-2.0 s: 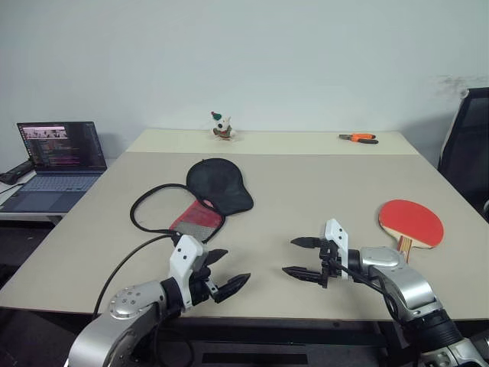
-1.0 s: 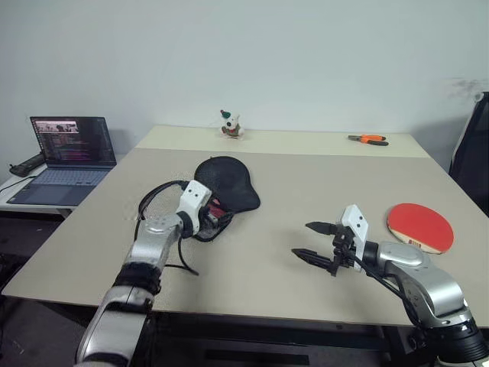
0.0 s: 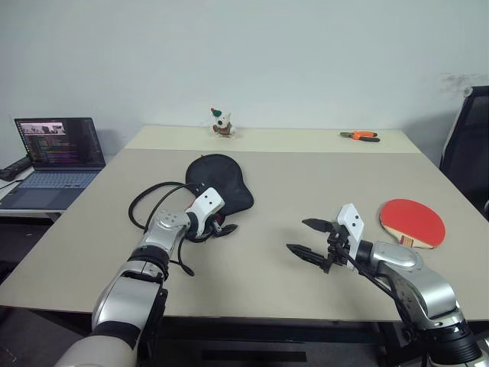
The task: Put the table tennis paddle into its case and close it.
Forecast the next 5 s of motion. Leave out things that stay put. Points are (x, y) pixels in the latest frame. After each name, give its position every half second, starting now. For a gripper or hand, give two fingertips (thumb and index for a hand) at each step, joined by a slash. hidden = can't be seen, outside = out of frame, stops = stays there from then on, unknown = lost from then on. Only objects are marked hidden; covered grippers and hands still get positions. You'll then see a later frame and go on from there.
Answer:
red and black paddle case: (198, 194) (199, 196) (231, 211) (248, 221) (244, 222) (246, 222) (244, 222) (241, 219) (264, 220) (274, 216) (285, 211)
green ring zipper pull: hidden hidden hidden (220, 191) (216, 193) (218, 192) (215, 193) (214, 193) (229, 196) (238, 196) (248, 195)
left gripper: (225, 210)/(238, 226) (228, 212)/(231, 215) (250, 234)/(253, 239) (262, 244)/(265, 252) (254, 227)/(259, 248) (209, 214)/(221, 229) (206, 215)/(220, 230) (205, 213)/(219, 229) (223, 203)/(235, 221) (228, 201)/(239, 219) (227, 199)/(239, 216)
right gripper: (301, 221)/(286, 245) (303, 219)/(287, 243) (319, 214)/(302, 237) (325, 211)/(307, 232) (313, 209)/(295, 225) (303, 208)/(287, 222) (283, 220)/(276, 226) (281, 216)/(278, 219) (305, 219)/(302, 222) (315, 215)/(312, 218) (323, 211)/(320, 214)

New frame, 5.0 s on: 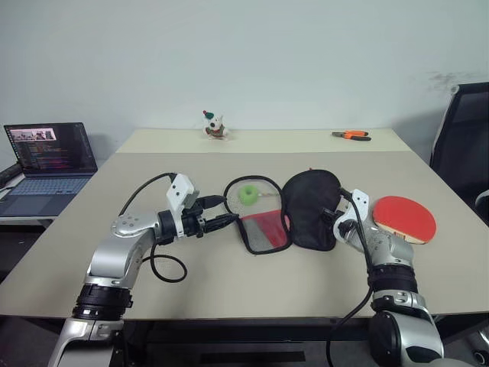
red table tennis paddle: (403, 226) (403, 226) (406, 226) (403, 226) (403, 226) (403, 224) (371, 212) (336, 200) (317, 200) stops
left gripper: (227, 199)/(239, 216) (231, 195)/(244, 212) (234, 196)/(246, 213) (245, 200)/(256, 217) (251, 196)/(261, 213) (247, 199)/(257, 216) (243, 200)/(254, 217) (239, 201)/(250, 218) (236, 203)/(247, 219) (235, 196)/(246, 213) (224, 202)/(235, 218)
right gripper: (323, 211)/(320, 214) (328, 213)/(325, 216) (335, 203)/(327, 210) (385, 215)/(373, 226) (398, 233)/(379, 240) (396, 238)/(388, 241) (370, 228)/(363, 231) (339, 219)/(333, 222) (321, 219)/(315, 222) (321, 219)/(313, 222) (313, 200)/(290, 200)

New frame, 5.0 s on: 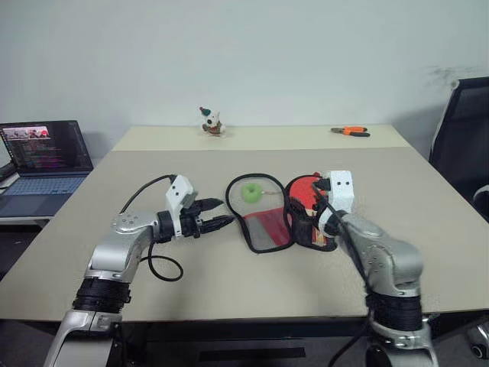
red and black paddle case: (286, 212) (288, 212) (294, 208) (306, 206) (313, 209) (317, 209) (309, 209) (303, 209) (266, 227) (267, 250) (271, 258)
red table tennis paddle: (316, 201) (319, 201) (319, 201) (319, 202) (315, 201) (318, 201) (310, 201) (303, 203) (264, 219) (265, 237) (269, 243)
green ring zipper pull: (251, 193) (254, 193) (255, 192) (255, 193) (251, 193) (254, 193) (249, 193) (244, 196) (222, 200) (221, 207) (222, 211)
left gripper: (224, 202)/(235, 218) (220, 219)/(222, 222) (245, 202)/(246, 205) (268, 185)/(270, 188) (270, 182)/(272, 184) (243, 183)/(244, 186) (244, 177)/(246, 180) (238, 183)/(239, 186) (232, 227)/(233, 231) (237, 252)/(238, 255) (236, 263)/(237, 266)
right gripper: (313, 200)/(290, 200) (322, 180)/(304, 200) (333, 187)/(315, 207) (351, 190)/(331, 208) (364, 200)/(343, 209) (345, 211)/(329, 219) (320, 219)/(316, 222) (314, 220)/(311, 223) (273, 238)/(271, 241) (277, 259)/(276, 262) (282, 268)/(281, 272)

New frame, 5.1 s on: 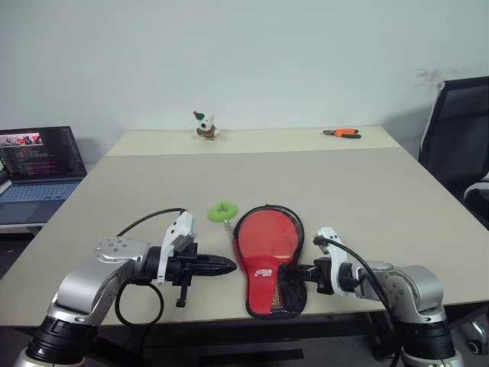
red and black paddle case: (271, 258) (271, 259) (272, 259) (274, 259) (274, 259) (275, 258) (276, 257) (277, 259) (280, 264) (282, 267) (284, 269)
red table tennis paddle: (269, 244) (269, 245) (270, 245) (271, 245) (272, 245) (273, 244) (275, 244) (276, 246) (279, 250) (282, 253) (285, 255)
green ring zipper pull: (222, 212) (222, 212) (224, 211) (226, 210) (228, 209) (229, 205) (230, 200) (243, 195) (268, 198) (293, 197) (316, 211)
white computer mouse: hidden hidden hidden hidden hidden hidden hidden hidden (54, 144) (62, 153) (68, 186)
left gripper: (235, 265)/(237, 268) (235, 266)/(236, 269) (229, 245)/(235, 250) (222, 221)/(234, 229) (222, 208)/(235, 218) (225, 205)/(234, 212) (229, 202)/(234, 207) (243, 197)/(246, 200) (267, 199)/(270, 202) (291, 198)/(294, 201) (312, 210)/(315, 213)
right gripper: (283, 269)/(281, 273) (306, 263)/(289, 271) (299, 247)/(281, 264) (282, 235)/(263, 251) (272, 229)/(253, 246) (271, 237)/(252, 254) (269, 245)/(252, 263) (271, 257)/(253, 276) (276, 268)/(257, 287) (278, 273)/(258, 292) (277, 274)/(257, 293)
human hand: outside outside outside outside outside outside outside outside (60, 141)/(70, 139) (68, 152)/(80, 148) (70, 189)/(90, 180)

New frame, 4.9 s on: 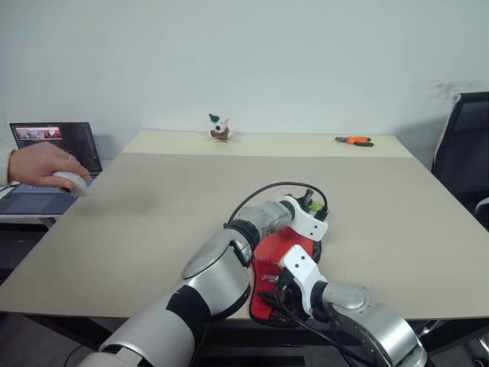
red and black paddle case: (284, 268) (281, 270) (276, 267) (273, 265) (276, 263) (282, 262) (286, 261) (286, 261) (286, 261) (286, 261) (290, 262)
red table tennis paddle: (285, 255) (283, 256) (278, 253) (275, 251) (278, 250) (283, 248) (287, 247) (287, 247) (287, 247) (287, 247) (291, 248)
green ring zipper pull: (313, 208) (325, 222) (306, 222) (304, 225) (303, 232) (309, 230) (311, 229) (310, 229) (316, 221) (328, 215) (342, 253)
white computer mouse: (70, 183) (57, 197) hidden hidden hidden hidden hidden hidden hidden hidden hidden
left gripper: (310, 208)/(313, 211) (321, 220)/(324, 223) (304, 219)/(307, 223) (308, 211)/(317, 227) (289, 199)/(302, 221) (261, 199)/(274, 222) (254, 206)/(267, 229) (270, 218)/(280, 244) (281, 222)/(290, 250) (284, 226)/(295, 252) (290, 226)/(301, 251)
right gripper: (277, 274)/(258, 293) (274, 274)/(254, 294) (267, 270)/(249, 290) (264, 268)/(246, 287) (272, 257)/(254, 277) (285, 239)/(270, 260) (302, 222)/(288, 242) (308, 219)/(296, 234) (313, 219)/(309, 222) (328, 213)/(324, 215) (341, 252)/(337, 257)
human hand: (73, 186)/(89, 178) (59, 200)/(90, 190) outside outside outside outside outside outside outside outside outside

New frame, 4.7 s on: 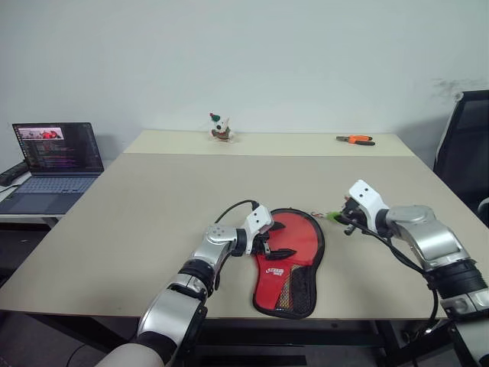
red and black paddle case: (288, 261) (292, 262) (293, 272) (292, 281) (291, 281) (289, 281) (279, 271) (268, 258) (266, 258) (266, 259) (270, 258)
red table tennis paddle: (288, 247) (292, 248) (296, 258) (296, 267) (294, 267) (292, 266) (281, 256) (267, 244) (264, 244) (264, 245) (268, 244)
green ring zipper pull: (338, 218) (345, 277) (342, 330) (326, 345) (318, 341) (314, 336) (312, 313) (312, 288) (315, 296) (317, 297) (321, 296)
left gripper: (286, 226)/(296, 252) (293, 225)/(305, 251) (297, 226)/(310, 251) (295, 224)/(308, 248) (272, 228)/(281, 254) (235, 236)/(239, 266) (236, 236)/(242, 267) (236, 236)/(243, 268) (239, 236)/(248, 266) (250, 226)/(259, 255) (262, 218)/(271, 244)
right gripper: (338, 216)/(334, 218) (343, 277)/(339, 284) (339, 331)/(335, 342) (325, 312)/(320, 330) (321, 270)/(315, 286) (322, 241)/(318, 245) (303, 228)/(301, 231) (287, 209)/(285, 212) (279, 206)/(273, 210) (283, 202)/(272, 209) (308, 226)/(298, 240)

